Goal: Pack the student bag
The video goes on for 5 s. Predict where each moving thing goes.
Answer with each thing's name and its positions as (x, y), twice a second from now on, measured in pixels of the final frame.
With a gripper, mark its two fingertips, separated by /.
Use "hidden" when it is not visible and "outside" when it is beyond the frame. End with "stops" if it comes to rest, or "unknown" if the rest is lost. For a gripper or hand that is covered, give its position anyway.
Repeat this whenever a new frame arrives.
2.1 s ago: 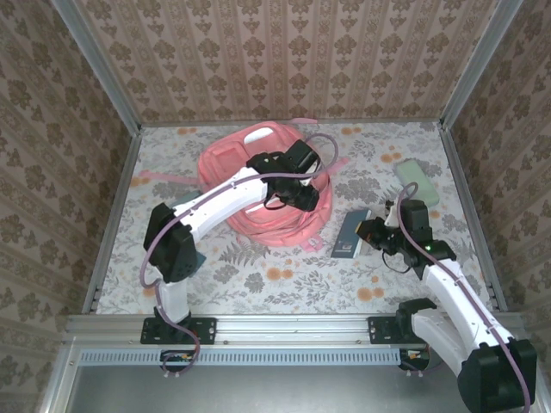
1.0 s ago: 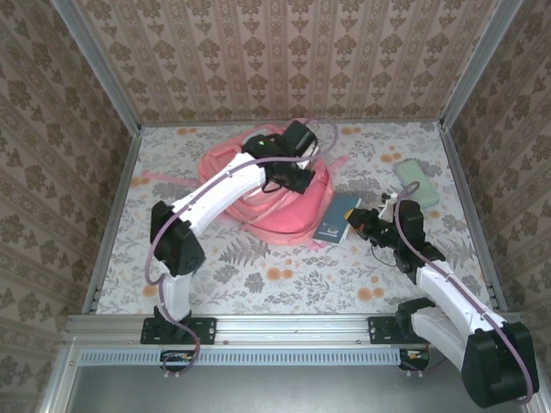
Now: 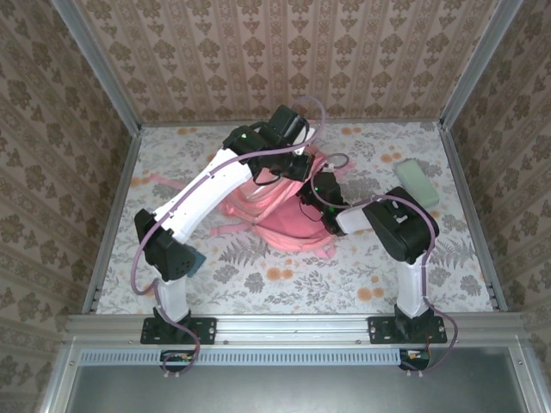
pale green pencil case: (417, 183) (417, 183) (417, 183) (417, 183) (417, 183) (417, 183) (417, 183) (416, 184) (411, 185) (402, 186) (400, 187)
robot's left gripper: (306, 172)/(306, 172) (305, 174)/(305, 174) (305, 175)/(305, 175) (305, 177)/(305, 177) (301, 174)/(301, 174) (294, 176)/(294, 176) (294, 181)/(294, 181) stops
robot's right gripper: (288, 171)/(289, 173) (290, 171)/(296, 182) (292, 185)/(296, 191) (286, 180)/(291, 186) (301, 184)/(312, 192) (348, 185)/(377, 194) (394, 171)/(421, 187) (411, 156)/(433, 174) (402, 169)/(423, 187) (388, 177)/(414, 189) (386, 189)/(412, 197)

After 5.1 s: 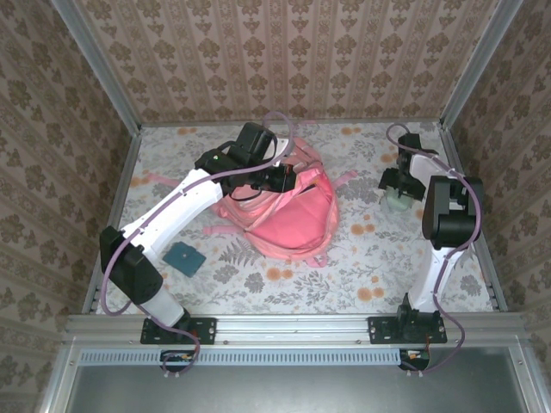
pale green pencil case: (399, 187) (393, 190) (363, 191) (346, 193) (328, 194) (311, 196) hidden hidden hidden hidden hidden
robot's left gripper: (294, 183)/(294, 183) (294, 182)/(294, 182) (300, 174)/(300, 174) (304, 173)/(304, 173) (304, 173)/(304, 173) (304, 173)/(304, 173) (301, 175)/(301, 175) (259, 177)/(275, 176) (184, 198)/(195, 193) (175, 202)/(186, 197) (160, 202)/(171, 194)
robot's right gripper: (387, 189)/(412, 196) (391, 192)/(409, 199) (351, 193)/(369, 200) (310, 200)/(325, 211) (295, 184)/(316, 203) (309, 189)/(328, 206) (317, 188)/(339, 204) (318, 192)/(341, 203) (305, 189)/(329, 196) stops

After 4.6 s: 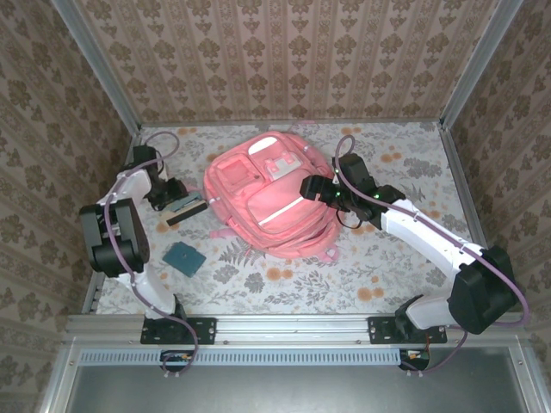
pink backpack: (272, 194) (272, 194) (272, 194) (272, 194) (272, 194) (272, 194) (272, 194) (273, 194) (270, 189) (265, 182) (261, 179)
blue, beige and black stapler: (184, 207) (190, 213) (196, 219) (201, 225) (202, 225) (202, 225) (207, 227) (215, 231) (236, 233) (266, 233) hidden
robot's left gripper: (171, 203)/(183, 197) (163, 203)/(173, 195) (180, 217)/(189, 208) (198, 208)/(208, 206) (202, 214)/(208, 213) (207, 217)/(209, 217) (203, 214)/(205, 214) (210, 218)/(213, 218) (249, 232)/(251, 233) (283, 226)/(285, 227) (297, 220)/(299, 222)
robot's right gripper: (304, 189)/(328, 196) (304, 189)/(328, 196) (303, 191)/(327, 198) (301, 194)/(325, 200) (303, 197)/(327, 204) (304, 200)/(328, 207) (315, 212)/(332, 218) (318, 214)/(319, 215) (296, 173)/(297, 173) (292, 167)/(293, 168) (291, 162)/(291, 162)

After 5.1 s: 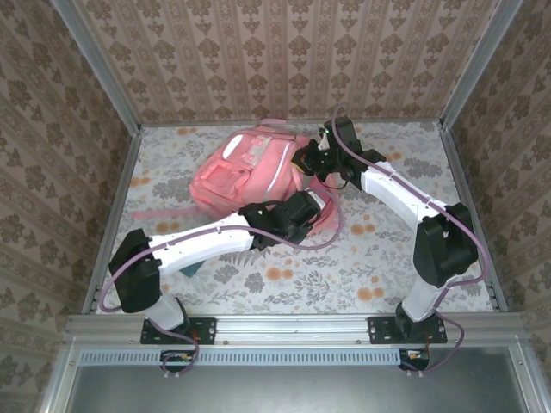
pink backpack: (261, 179) (257, 182) (256, 183) (254, 184) (254, 184) (254, 184) (254, 184) (254, 184) (254, 184) (253, 185) (248, 188)
pale green pencil case: (301, 185) (297, 188) (295, 189) (292, 191) (291, 191) (291, 192) (291, 192) (291, 192) (291, 192) (290, 193) (282, 198)
blue, beige and black stapler: hidden hidden hidden (291, 214) (291, 215) (291, 216) (291, 216) (291, 216) (291, 216) (291, 216) (280, 221)
teal wallet: (184, 258) (184, 258) (184, 258) (184, 258) (184, 258) (184, 258) (184, 258) (184, 258) (185, 257) (192, 248) (208, 220)
robot's left gripper: (298, 220)/(299, 222) (310, 235)/(312, 237) (307, 214)/(308, 216) (299, 212)/(300, 214) (293, 210)/(299, 218) (251, 200)/(272, 208) (181, 244)/(200, 234) (176, 273)/(190, 260) (187, 267)/(188, 266) (187, 258)/(187, 258) (204, 231)/(204, 231)
robot's right gripper: (290, 162)/(290, 163) (287, 165)/(287, 165) (283, 168)/(284, 168) (281, 171)/(281, 172) (281, 171)/(281, 172) (281, 171)/(281, 171) (280, 170)/(280, 171) (279, 171)/(280, 171) (280, 171)/(280, 171) (284, 178)/(284, 179) (275, 184)/(276, 184)

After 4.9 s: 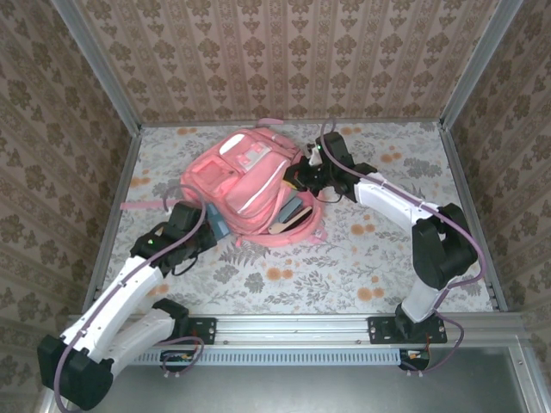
pink backpack: (251, 186) (232, 198) (222, 191) (217, 188) (216, 187) (217, 187) (219, 187) (226, 187) stops
pale green pencil case: (288, 194) (256, 216) (248, 207) (245, 203) (242, 204) (241, 204) (243, 205) hidden hidden hidden hidden
blue, beige and black stapler: (289, 216) (242, 241) (235, 230) (232, 226) (230, 226) (231, 226) (235, 225) (254, 222) (262, 221) stops
teal wallet: (212, 224) (193, 206) (217, 227) (225, 231) (215, 225) (212, 223) (217, 221) (239, 220) hidden hidden hidden
robot's left gripper: (206, 237)/(206, 237) (187, 224)/(187, 223) (207, 243)/(208, 243) (224, 247)/(225, 246) (203, 238)/(203, 238) (199, 224)/(199, 224) (189, 232)/(199, 214) (187, 236)/(196, 222) (199, 238)/(208, 226) (199, 234)/(205, 226) (195, 227)/(202, 217)
robot's right gripper: (281, 180)/(282, 181) (240, 202)/(241, 202) (229, 191)/(230, 191) (228, 191)/(229, 191) (230, 194)/(230, 194) (227, 198)/(228, 198) (231, 196)/(231, 196) (265, 188)/(266, 189) (283, 198)/(292, 203) (275, 216)/(285, 219) (272, 219)/(282, 222)

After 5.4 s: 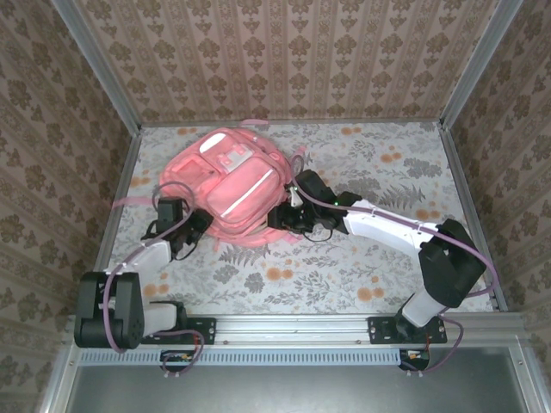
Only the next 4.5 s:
pink backpack: (229, 186) (230, 183) (238, 179) (240, 179) stops
blue, beige and black stapler: (259, 220) (259, 219) (284, 207) (286, 207) (288, 207) (288, 207) (288, 207) (288, 207) (291, 205) (294, 204)
robot's left gripper: (205, 224)/(210, 219) (212, 211)/(212, 211) (225, 205)/(225, 205) (231, 203)/(231, 203) (230, 204)/(230, 204) (230, 204)/(230, 204) (230, 204)/(230, 204) (226, 203)/(226, 203) (227, 205)/(227, 205) (235, 205)/(235, 205)
robot's right gripper: (268, 225)/(278, 227) (266, 226)/(276, 228) (258, 245)/(268, 244) (246, 254)/(254, 251) (240, 239)/(249, 236) (238, 231)/(248, 229) (251, 232)/(251, 232) (266, 235)/(267, 235) (244, 235)/(256, 230) (252, 230)/(265, 225)

